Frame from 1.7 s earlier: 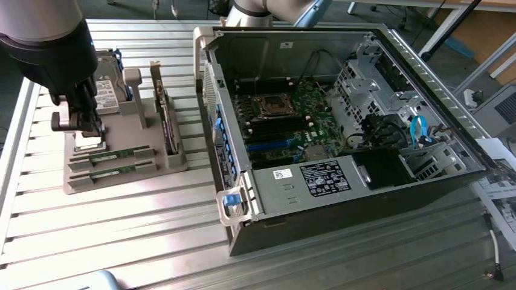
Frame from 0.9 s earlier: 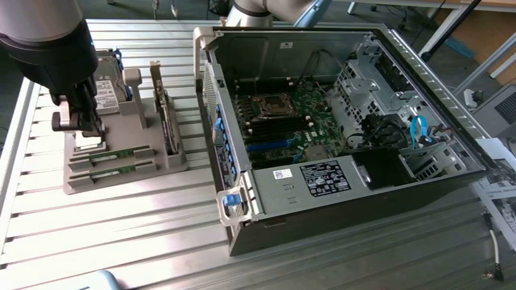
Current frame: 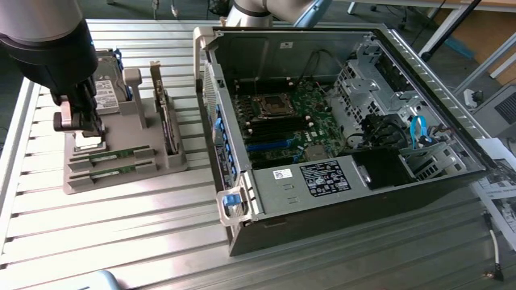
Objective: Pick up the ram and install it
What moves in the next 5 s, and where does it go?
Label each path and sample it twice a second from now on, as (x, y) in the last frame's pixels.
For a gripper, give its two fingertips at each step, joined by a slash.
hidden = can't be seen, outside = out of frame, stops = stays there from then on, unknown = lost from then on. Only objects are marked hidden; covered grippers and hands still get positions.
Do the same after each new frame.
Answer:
robot gripper: (92, 135)/(94, 126) (93, 137)/(95, 128) (94, 139)/(96, 130) (95, 141)/(97, 132) (95, 143)/(97, 134) (96, 145)/(98, 135) (97, 147)/(98, 137) (98, 149)/(99, 139) (99, 151)/(100, 141) stops

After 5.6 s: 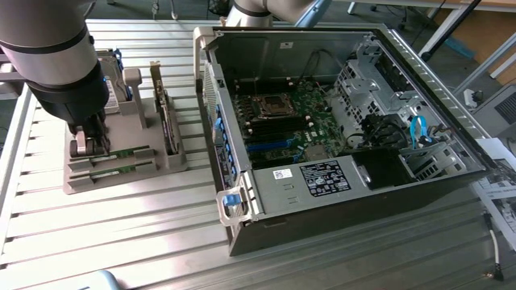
robot gripper: (101, 154)/(102, 144) (101, 154)/(102, 144) (101, 154)/(102, 145) (101, 155)/(102, 145) (102, 156)/(103, 146) (102, 157)/(103, 148) (103, 158)/(104, 149) (103, 159)/(104, 150) (104, 161)/(105, 152) stops

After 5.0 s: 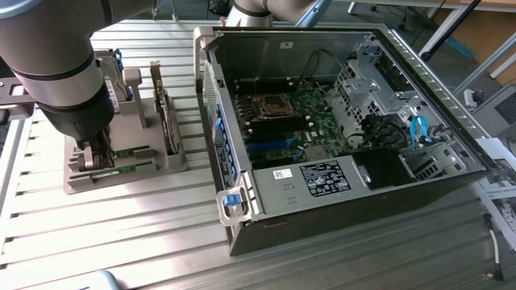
robot gripper: (106, 165)/(106, 155) (106, 166)/(106, 157) (106, 168)/(106, 158) (106, 168)/(106, 158) (107, 168)/(107, 158) (107, 168)/(107, 158) (109, 167)/(109, 158) (112, 167)/(112, 157) (115, 167)/(115, 157) stops

